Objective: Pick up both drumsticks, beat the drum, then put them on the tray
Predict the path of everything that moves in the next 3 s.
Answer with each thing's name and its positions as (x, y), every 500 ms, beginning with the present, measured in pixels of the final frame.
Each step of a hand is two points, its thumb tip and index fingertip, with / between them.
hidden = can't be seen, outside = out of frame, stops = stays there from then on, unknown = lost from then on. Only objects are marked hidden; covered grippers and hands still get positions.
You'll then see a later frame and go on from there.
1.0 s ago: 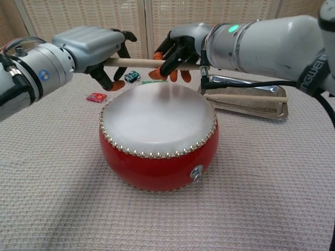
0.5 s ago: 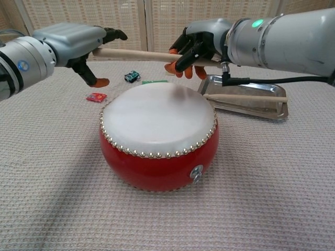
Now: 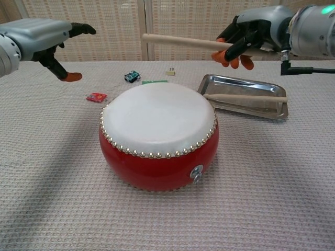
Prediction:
wooden drumstick: (209, 45) (252, 60) (252, 87) (250, 90) (247, 95) (249, 101) (248, 102)
left robot hand: (81, 76)/(95, 32) (60, 78)/(74, 31) (54, 81)/(68, 36) (53, 82)/(66, 37) (52, 82)/(66, 37) (51, 81)/(65, 36) (28, 81)/(36, 35)
right robot hand: (213, 56)/(219, 42) (253, 68)/(258, 56) (258, 92)/(260, 81) (259, 95)/(261, 84) (256, 100)/(257, 88) (254, 105)/(248, 72) (280, 82)/(268, 55)

